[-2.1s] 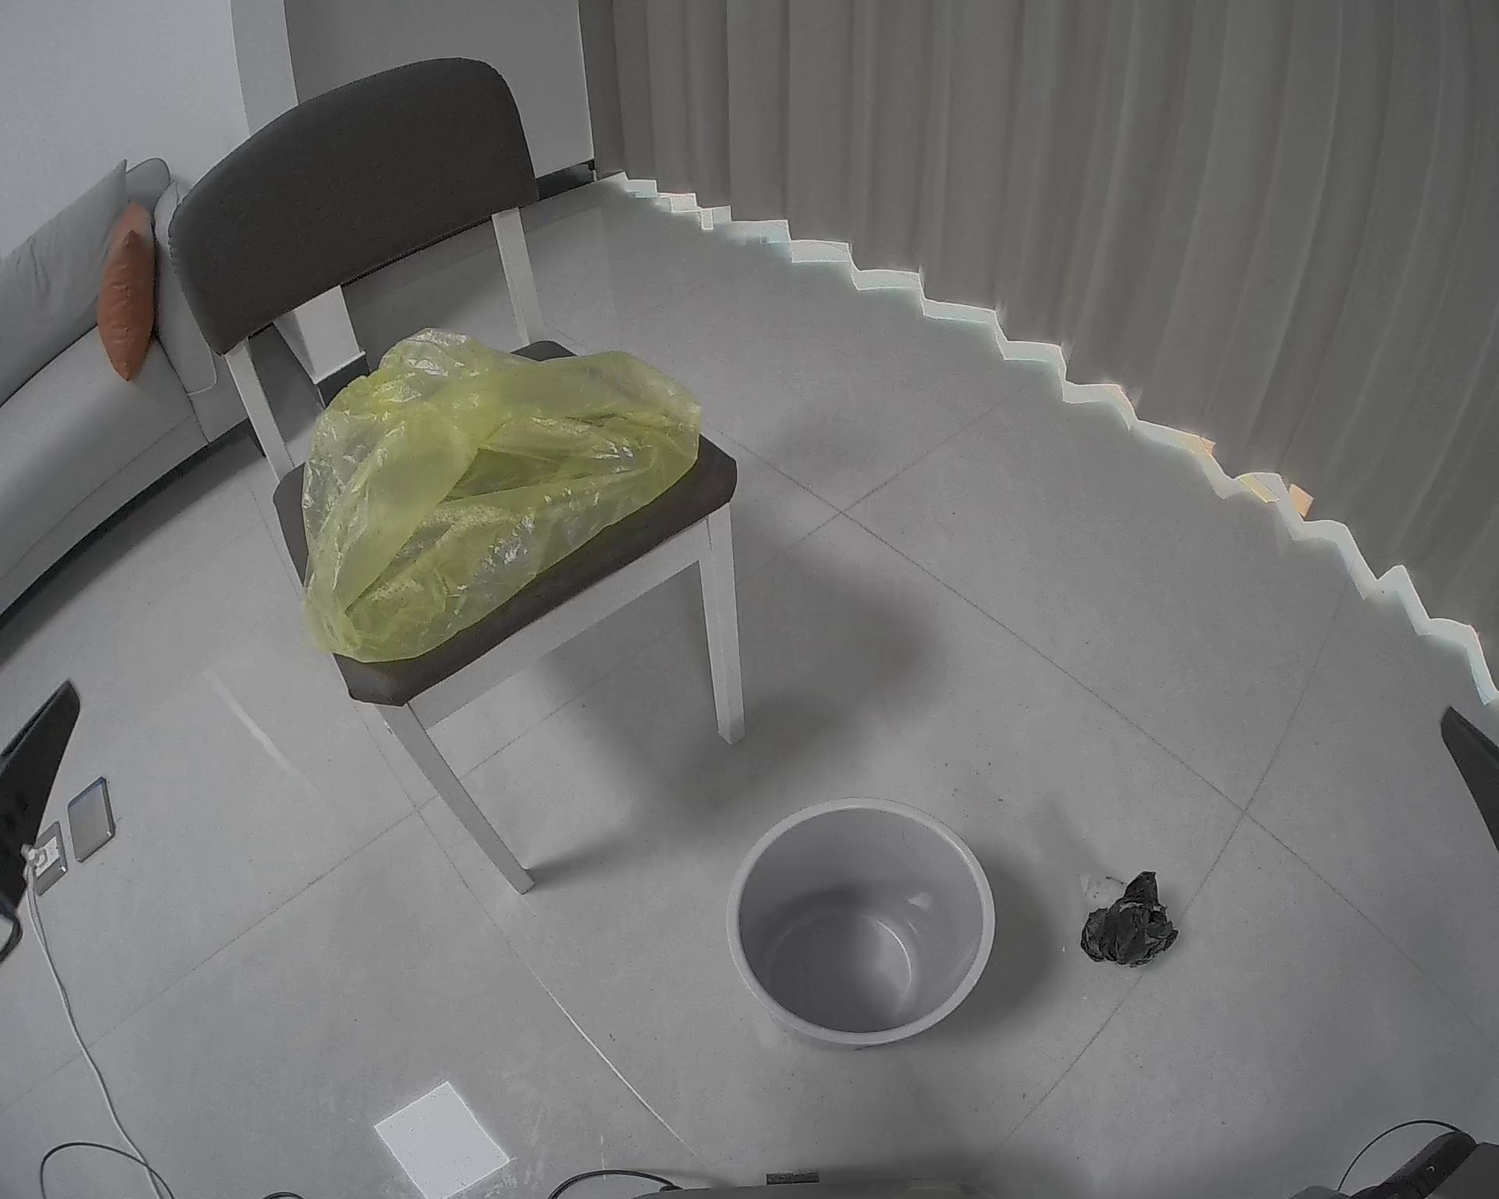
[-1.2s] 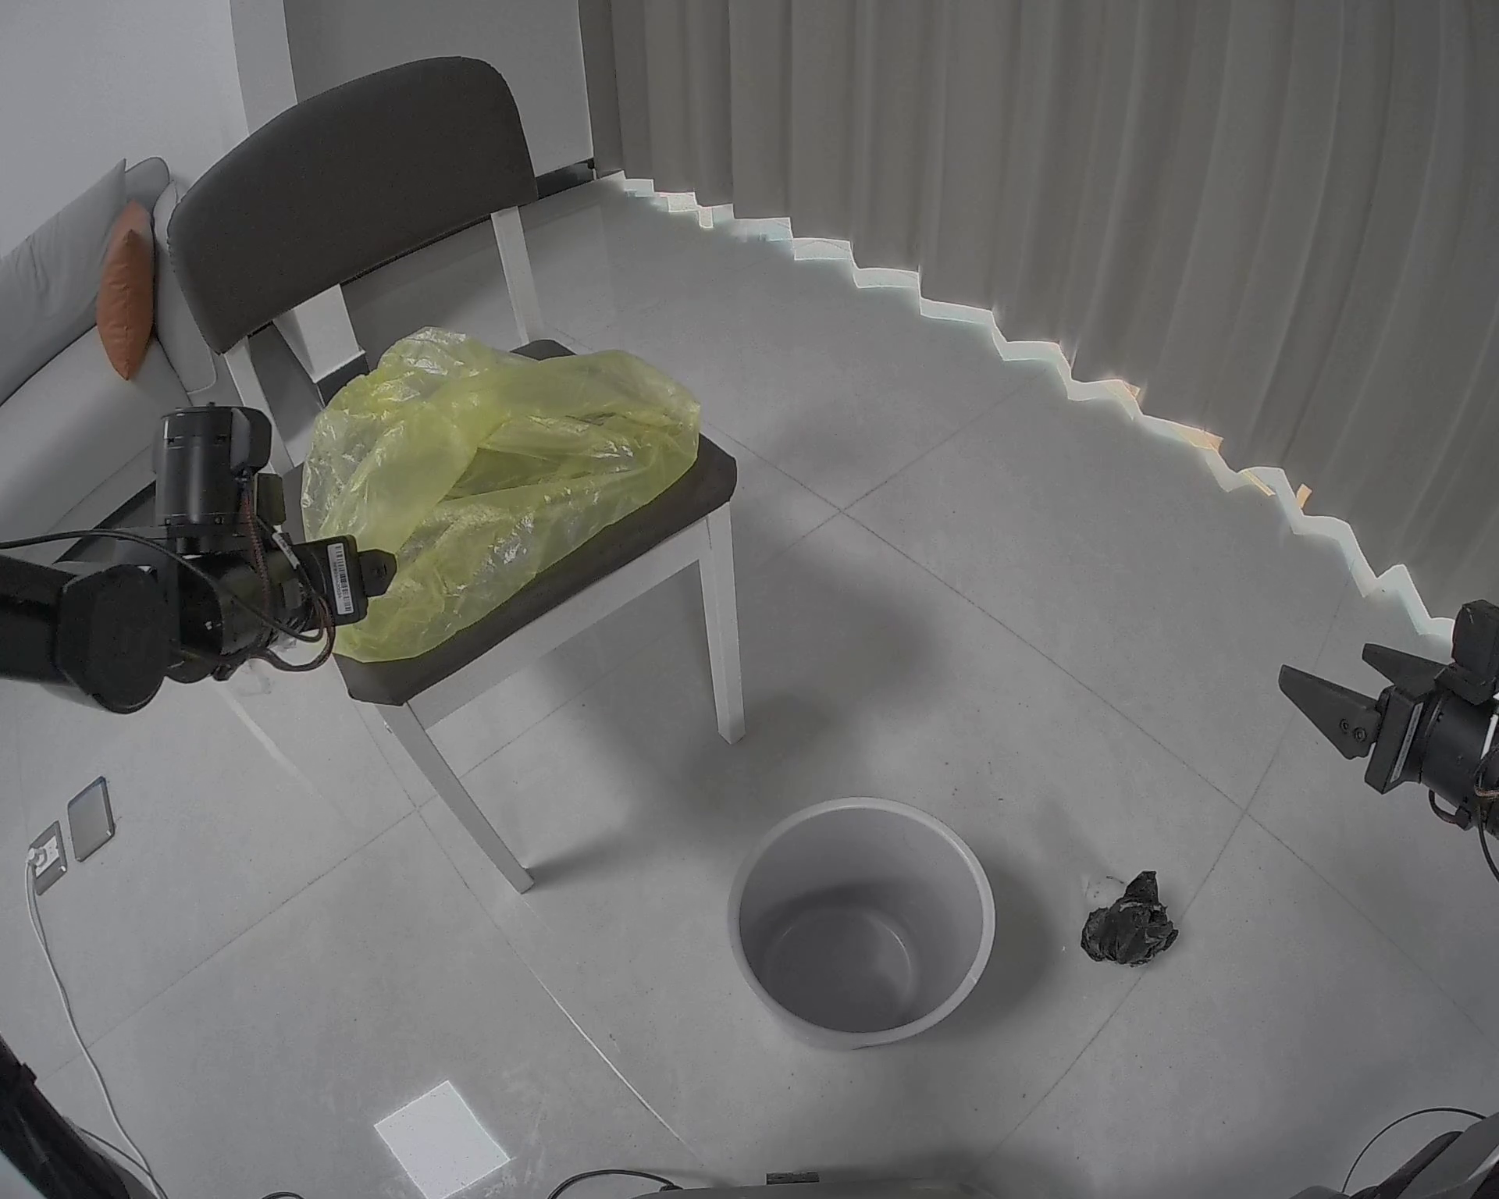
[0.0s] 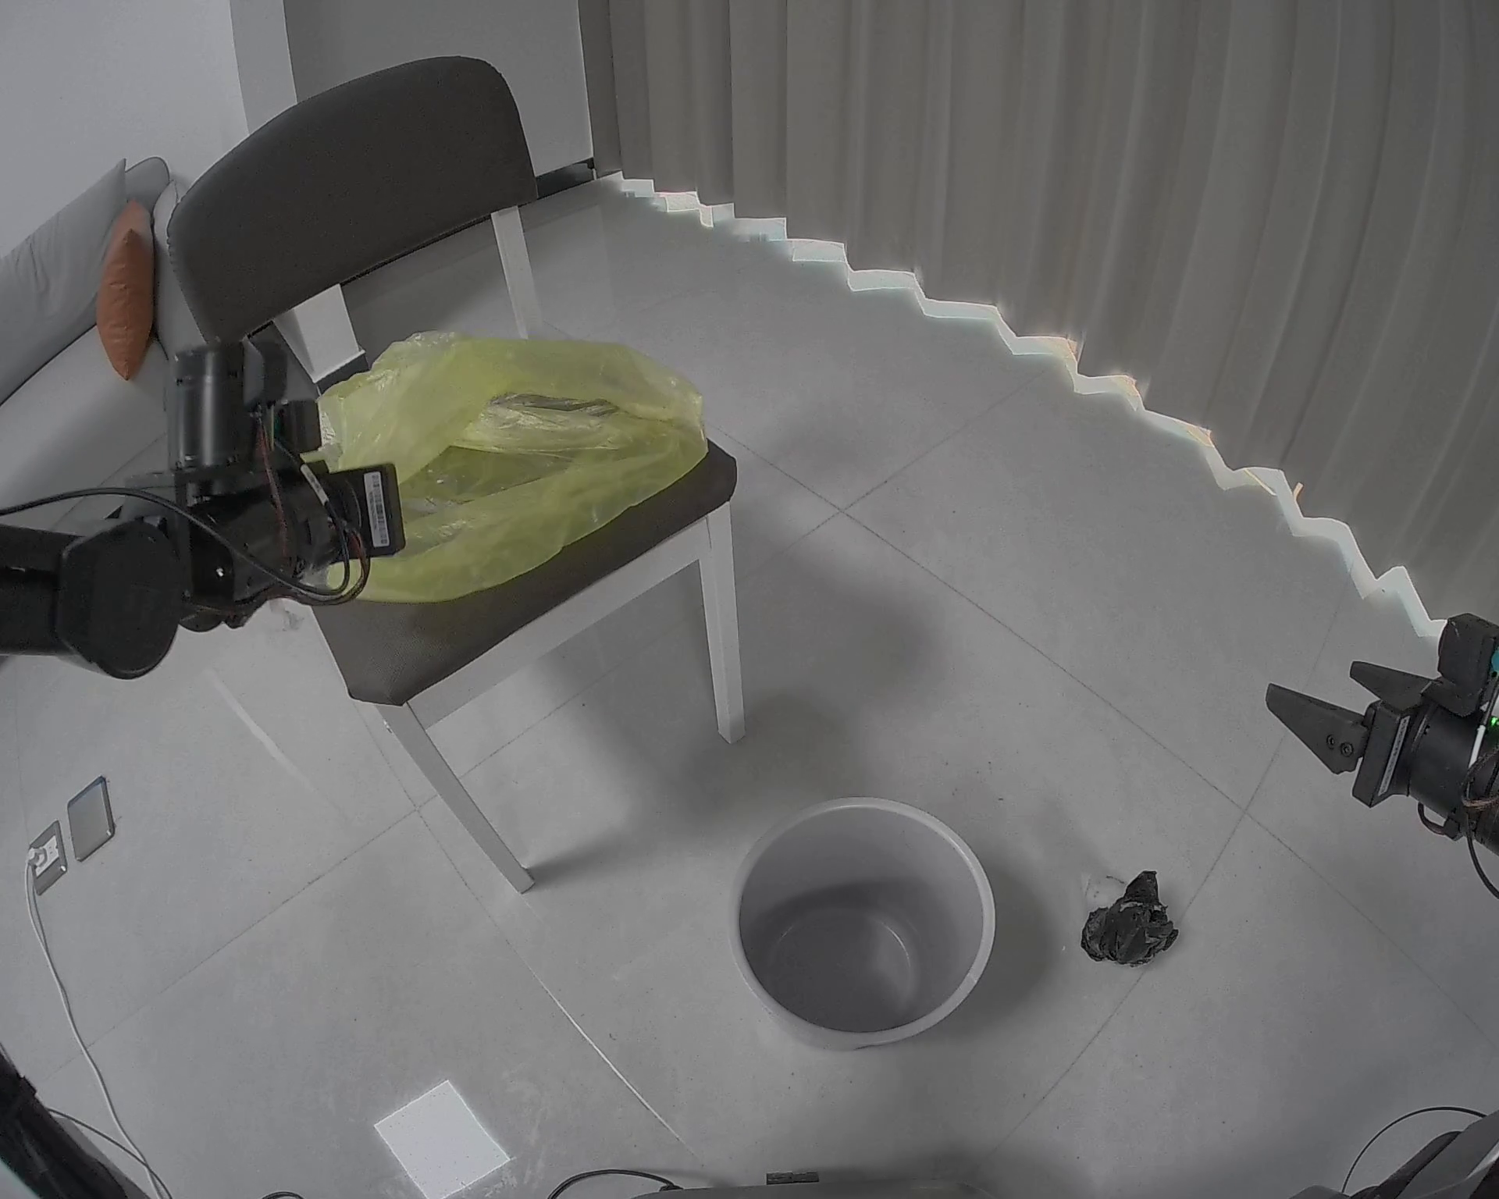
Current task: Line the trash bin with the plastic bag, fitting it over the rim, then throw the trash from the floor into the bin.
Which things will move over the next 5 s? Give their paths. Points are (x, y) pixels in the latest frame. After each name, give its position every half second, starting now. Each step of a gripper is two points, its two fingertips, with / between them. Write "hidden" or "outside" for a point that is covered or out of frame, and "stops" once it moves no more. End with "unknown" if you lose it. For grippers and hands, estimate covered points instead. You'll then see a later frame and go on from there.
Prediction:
yellow plastic bag: (499, 464) (464, 454) (508, 609) (721, 658) (855, 706) (861, 706) (844, 646) (885, 597) (898, 642) (911, 687) (918, 755)
robot's left gripper: (377, 501)/(383, 500) (388, 404)/(394, 408) (494, 420)/(502, 427) (700, 576)/(708, 588) (789, 676)/(797, 690) (811, 559)/(820, 572) (830, 418)/(841, 429) (833, 379)/(844, 390) (827, 315)/(838, 324) (739, 412)/(751, 414) (731, 693)/(740, 694)
robot's right gripper: (1273, 692)/(1352, 672) (1272, 706)/(1349, 680) (1266, 630)/(1332, 597) (1233, 556)/(1304, 537) (1140, 494)/(1219, 493) (1122, 667)/(1201, 642) (1080, 790)/(1160, 737) (1071, 819)/(1149, 768) (1121, 794)/(1125, 791) (1124, 784)/(1128, 782) (1104, 801)/(1108, 799)

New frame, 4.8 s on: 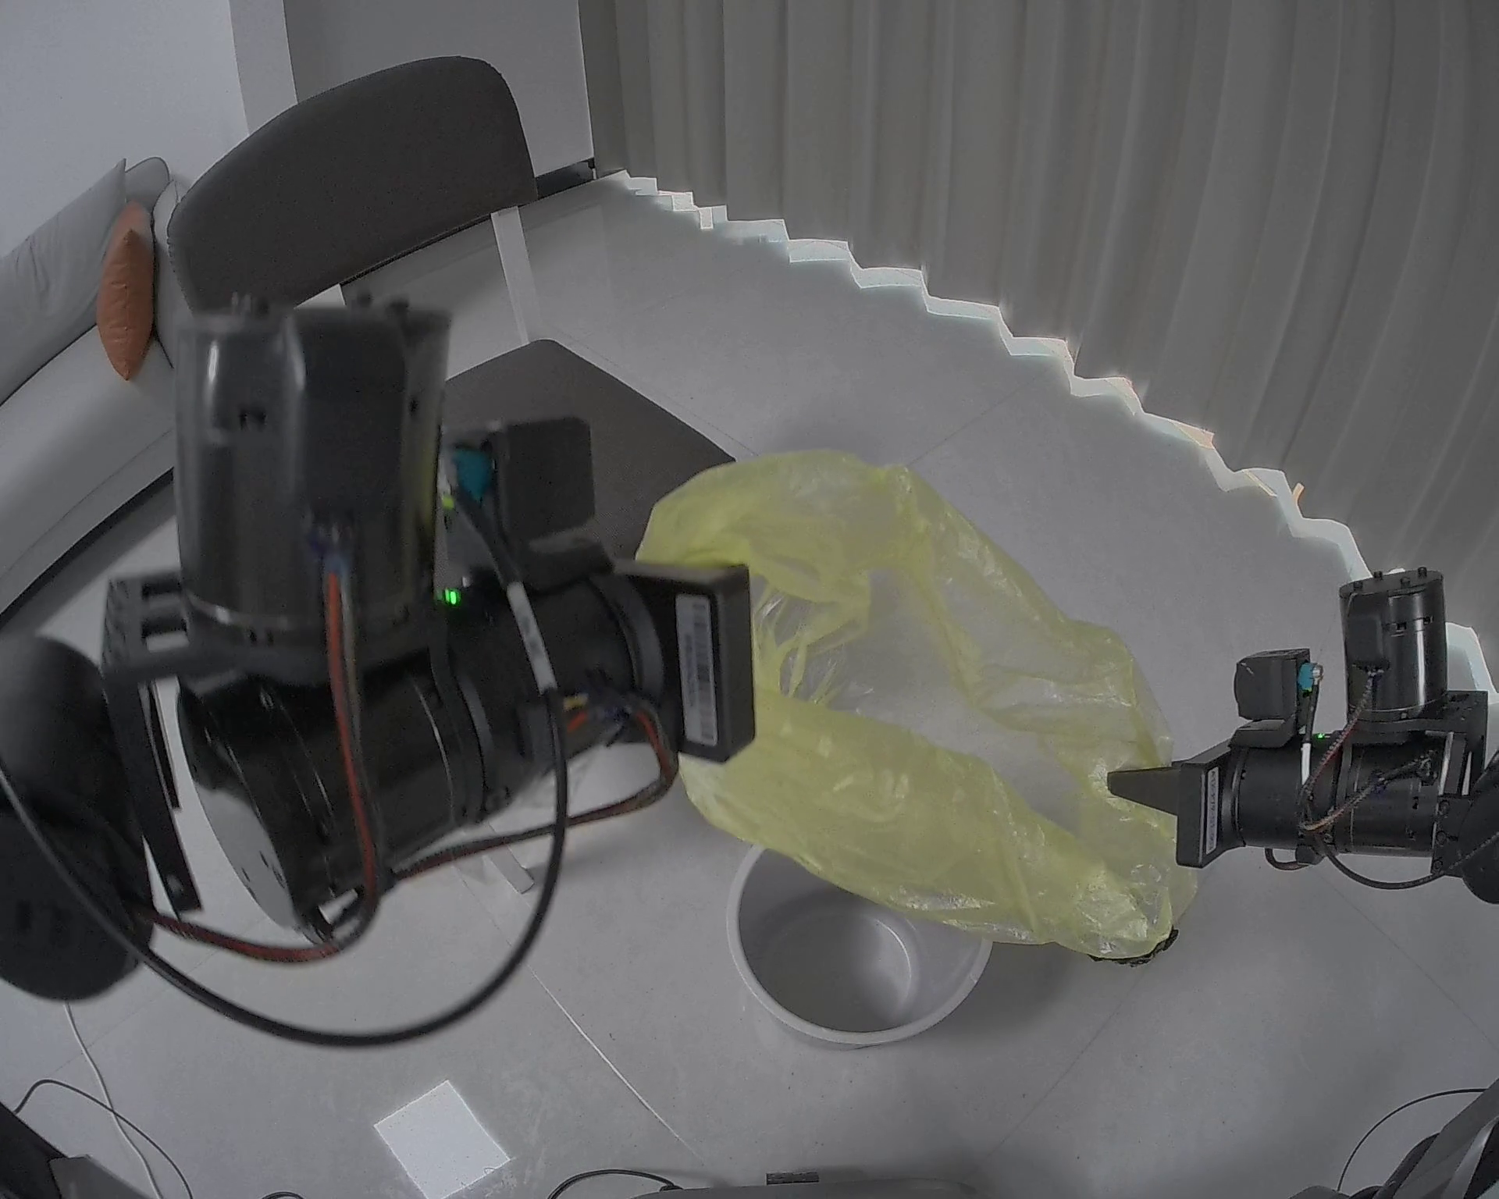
yellow plastic bag: (918, 714) (917, 815) (908, 885) (893, 912) (887, 950) (885, 925) (884, 910) (891, 940) (891, 957) stops
robot's left gripper: (735, 591)/(745, 593) (757, 792)/(765, 793) (756, 828)/(763, 829) (748, 910)/(754, 911) (711, 952)/(717, 953) (713, 832)/(719, 833) (707, 882)/(712, 882) (663, 945)/(668, 946) (669, 955)/(674, 956) (691, 946)/(696, 947) (688, 935)/(694, 935)
robot's right gripper: (1114, 782)/(1118, 780) (1098, 830)/(1103, 829) (1058, 864)/(1062, 862) (1040, 911)/(1044, 910) (1056, 949)/(1060, 948) (1042, 880)/(1045, 878) (1060, 917)/(1064, 915) (1100, 957)/(1104, 955) (1100, 963)/(1104, 961) (1052, 948)/(1055, 946) (1065, 938)/(1069, 936)

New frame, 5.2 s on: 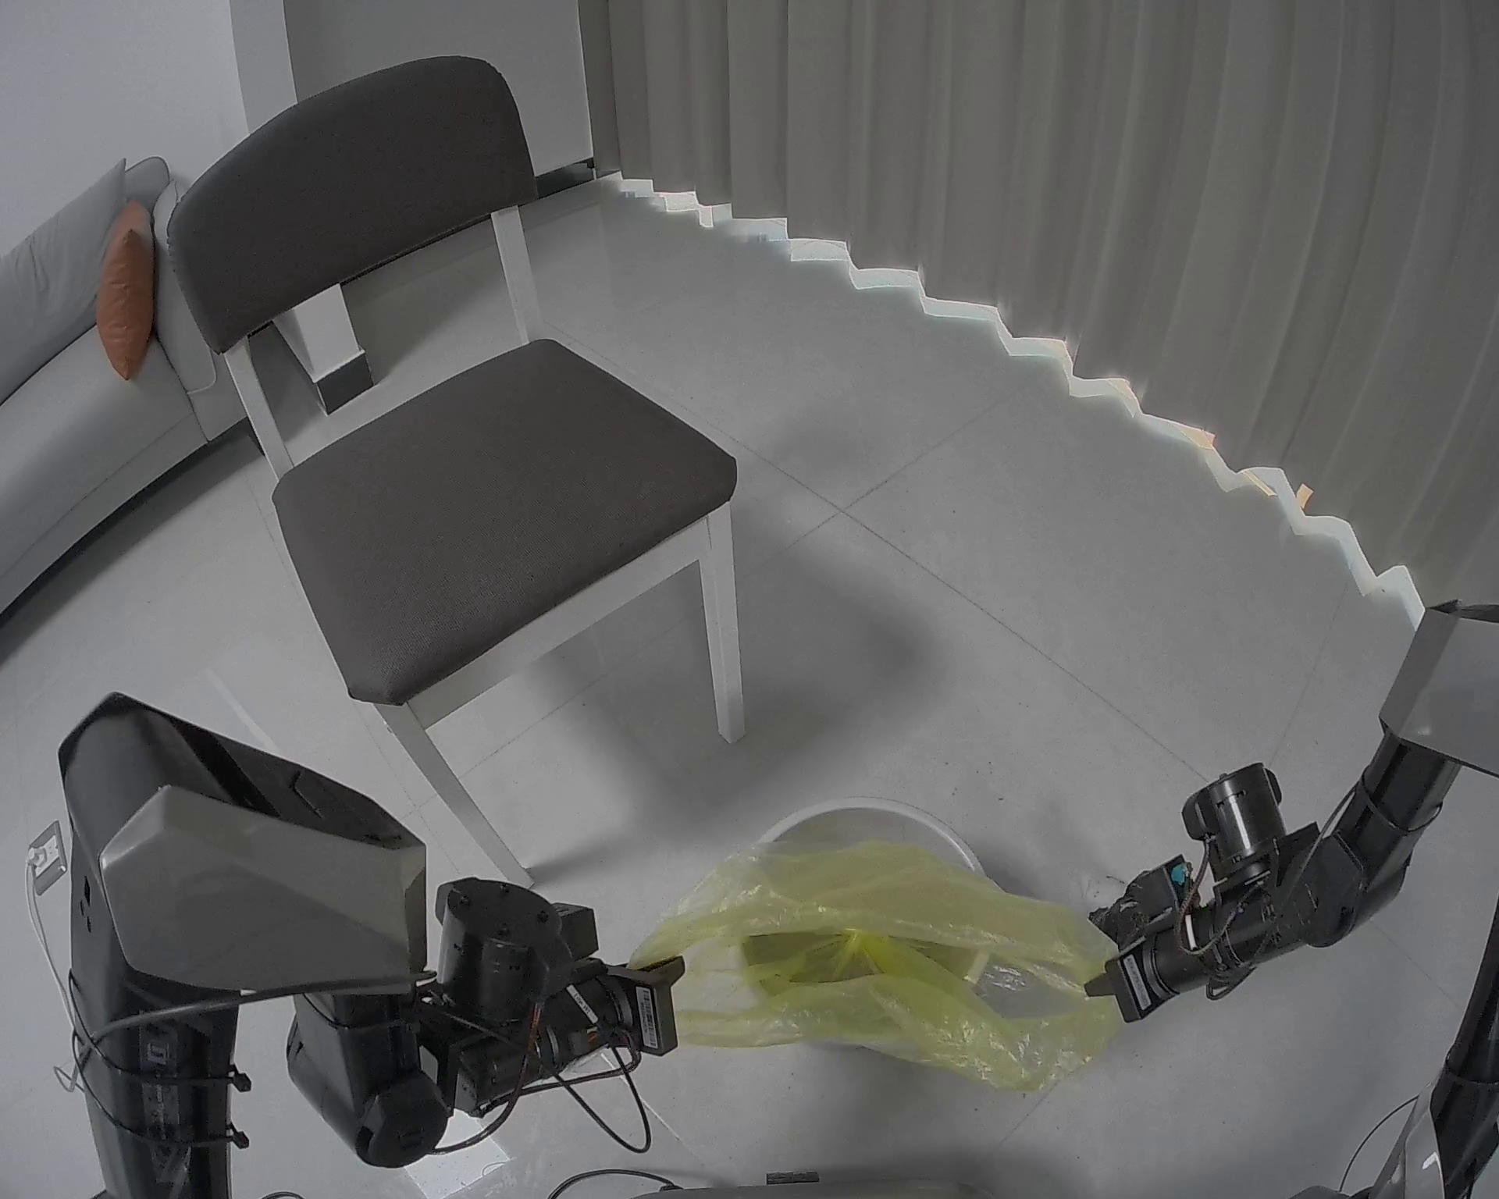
yellow plastic bag: (885, 960) (890, 974) (878, 937) (884, 913) (904, 924) (898, 953) (887, 988) (895, 965) (867, 946) stops
robot's left gripper: (677, 967)/(682, 968) (678, 1001)/(683, 1003) (698, 935)/(703, 936) (686, 892)/(692, 893) (715, 933)/(721, 933) (698, 1018)/(704, 1019) (674, 1048)/(679, 1049) (694, 984)/(699, 986) (668, 930)/(673, 931) (681, 925)/(685, 926) (625, 933)/(724, 949)
robot's right gripper: (1088, 986)/(1091, 984) (1089, 1003)/(1093, 1001) (1050, 930)/(1054, 928) (1089, 903)/(1093, 901) (1118, 964)/(1121, 961) (1091, 989)/(1094, 987) (1105, 997)/(1108, 994) (1094, 927)/(1097, 925) (1050, 915)/(1053, 912) (1065, 942)/(1133, 887) (1045, 915)/(1113, 851)

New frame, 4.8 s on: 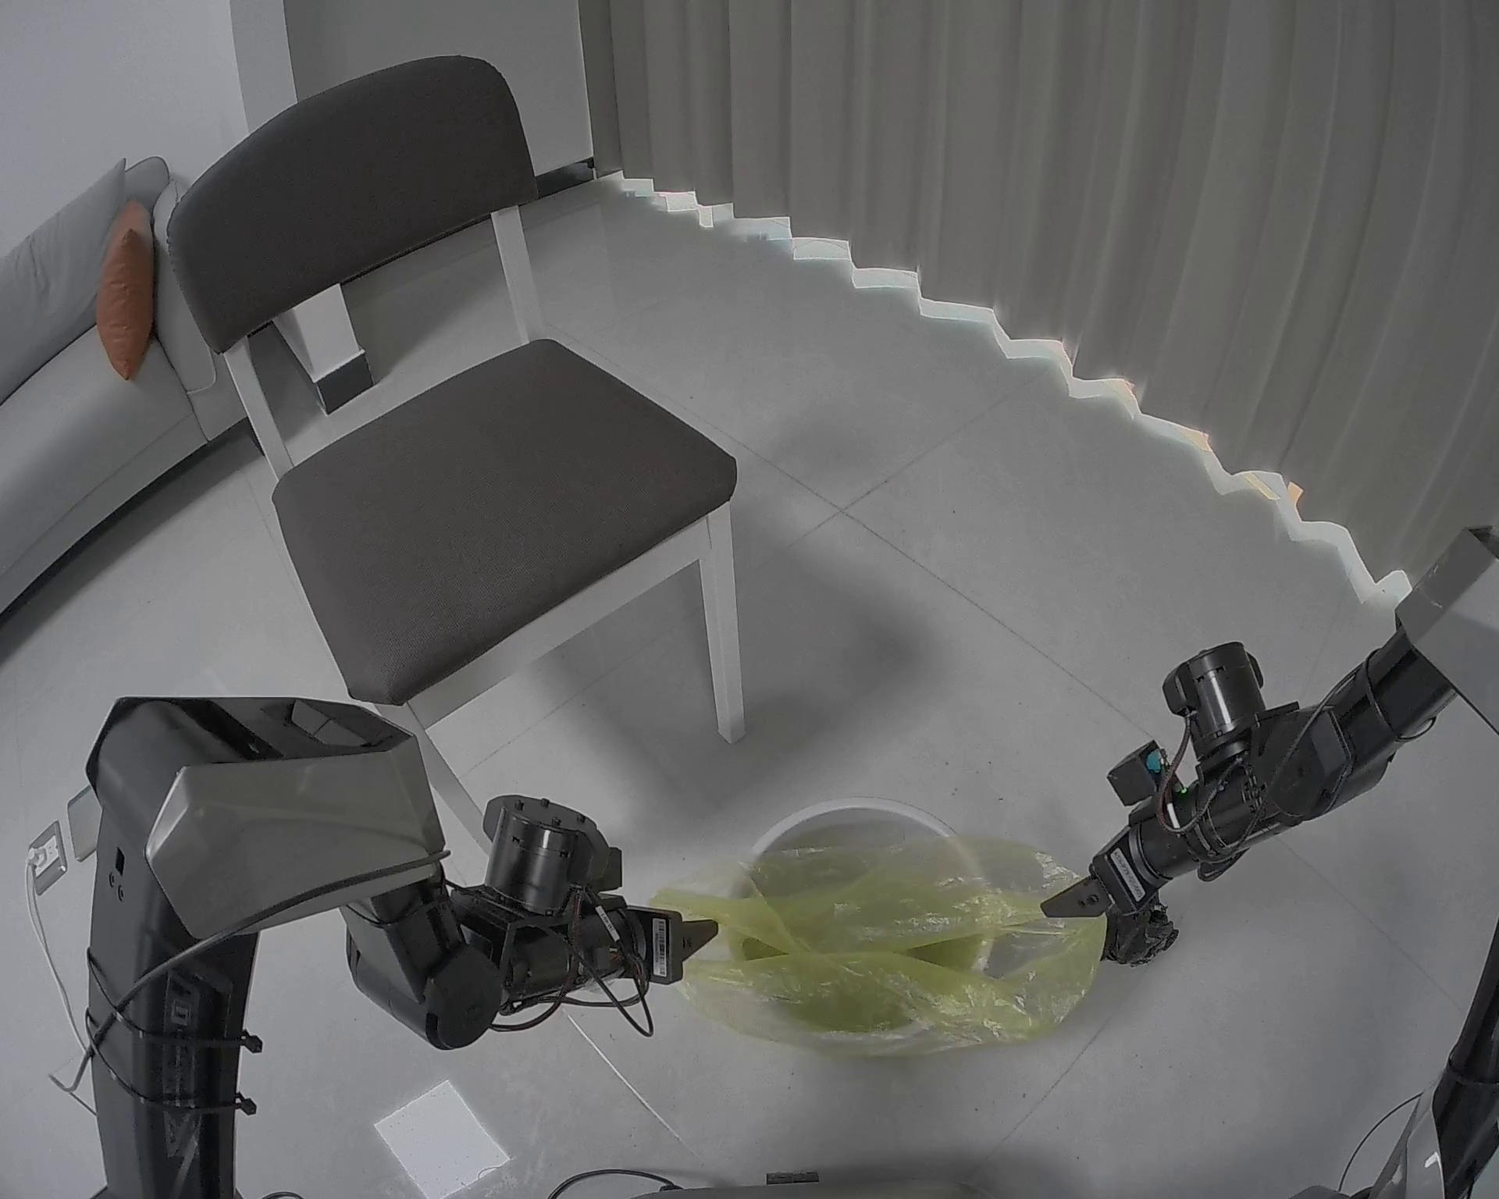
yellow plastic bag: (871, 946) (867, 948) (867, 948) (867, 948) (867, 948) (868, 950) (869, 951) (867, 940) (868, 926) (861, 921) (854, 917)
robot's left gripper: (652, 922)/(713, 932) (587, 931)/(686, 946) (562, 884)/(665, 908) (737, 754)/(836, 824) (804, 829)/(882, 909) (832, 880)/(903, 962) (836, 875)/(902, 956) (872, 897)/(879, 906) (860, 817)/(864, 821) (840, 770)/(844, 773) (830, 836)/(834, 839)
robot's right gripper: (1050, 908)/(1119, 847) (1031, 913)/(1099, 847) (1088, 911)/(1155, 843) (1142, 894)/(1210, 834) (1148, 899)/(1213, 838) (1145, 909)/(1207, 846) (1144, 910)/(1206, 847) (1145, 909)/(1207, 846) (1147, 904)/(1209, 843) (1143, 912)/(1205, 851) (1142, 915)/(1204, 857)

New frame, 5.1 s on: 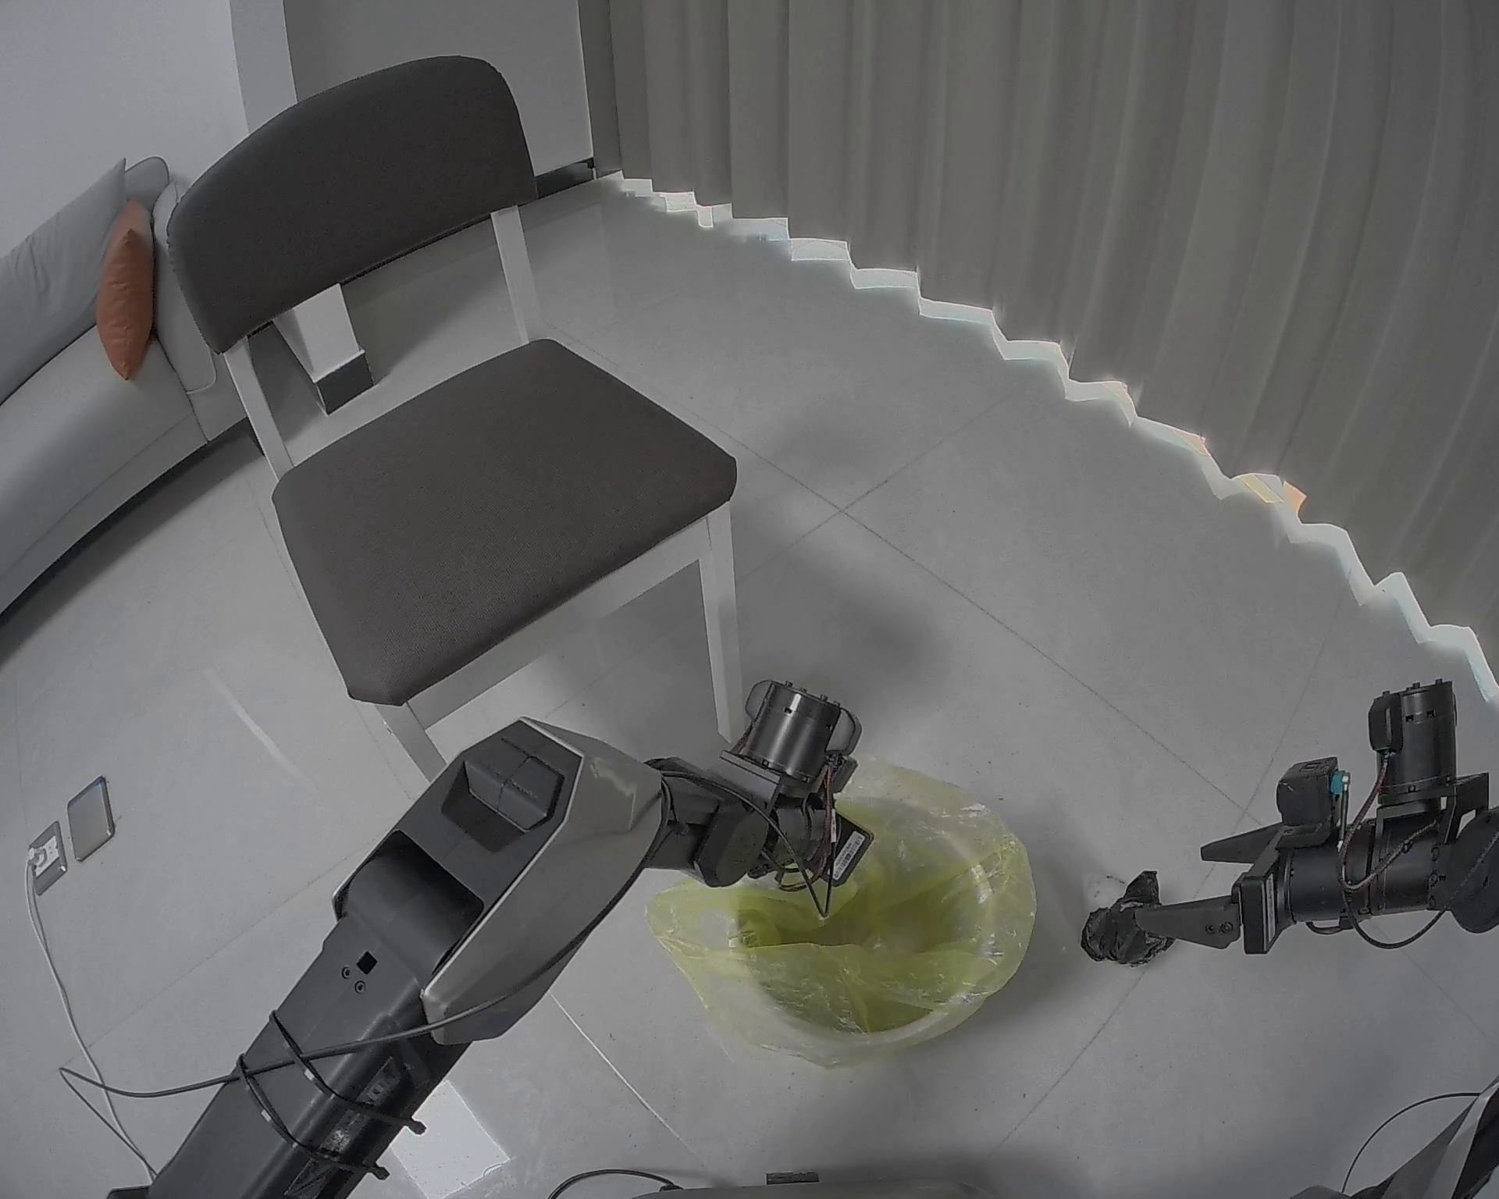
robot's left gripper: (832, 825)/(837, 828) (842, 781)/(847, 784) (793, 725)/(882, 780) (748, 647)/(846, 695) (684, 761)/(784, 817) (598, 863)/(698, 921) (569, 836)/(659, 891) (599, 823)/(688, 877) (604, 799)/(692, 849) (596, 827)/(680, 877) (583, 857)/(667, 911)
robot's right gripper: (1141, 916)/(1204, 858) (1141, 919)/(1204, 860) (1141, 919)/(1204, 860) (1134, 901)/(1197, 845) (1075, 850)/(1146, 802) (985, 823)/(1061, 780) (982, 826)/(1057, 790) (993, 843)/(1065, 810) (1003, 861)/(1074, 828) (1007, 889)/(1073, 849) (1050, 902)/(1109, 856)

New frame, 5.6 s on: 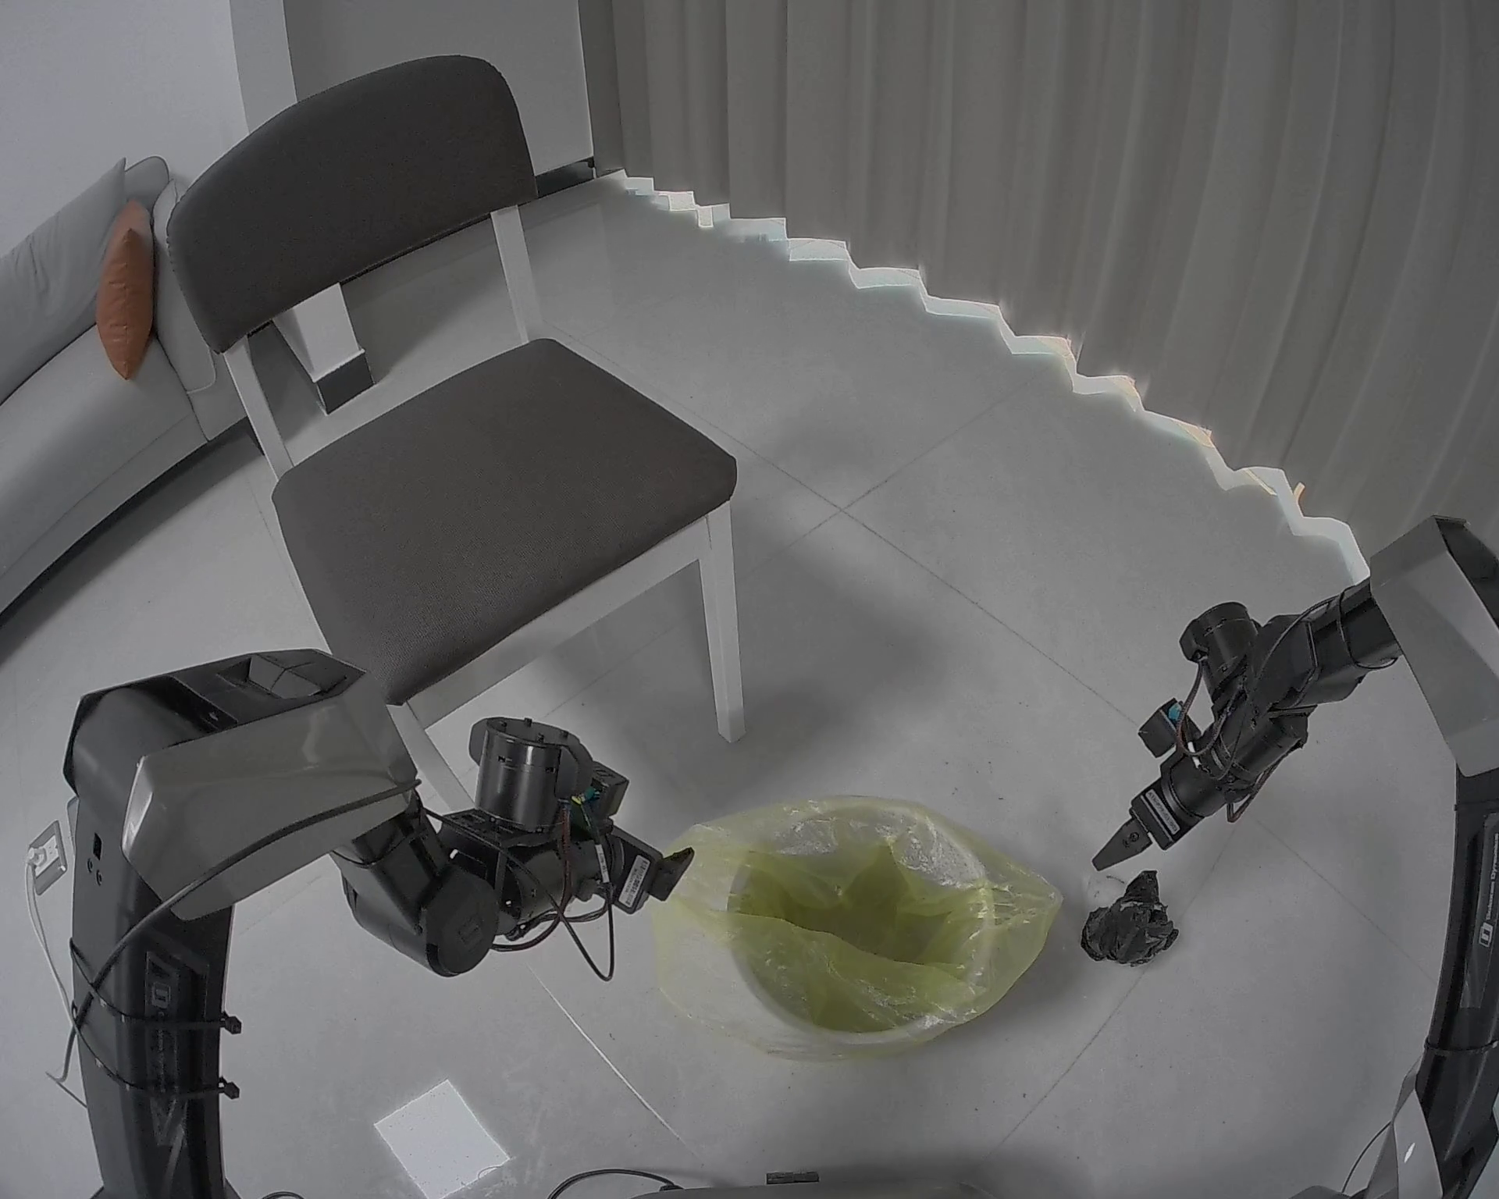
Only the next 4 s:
robot's left gripper: (596, 803)/(689, 861) (592, 809)/(680, 864) (628, 817)/(707, 872) (635, 809)/(716, 863) (738, 768)/(826, 837) (780, 798)/(846, 882) (811, 860)/(850, 956) (841, 956)/(881, 1056) (833, 918)/(894, 1014)
robot's right gripper: (1101, 865)/(1162, 820) (1114, 871)/(1175, 823) (1129, 877)/(1191, 824) (1150, 876)/(1213, 821) (1159, 873)/(1222, 820) (1154, 878)/(1216, 826) (1155, 890)/(1216, 835) (1155, 896)/(1215, 840) (1141, 912)/(1201, 854)

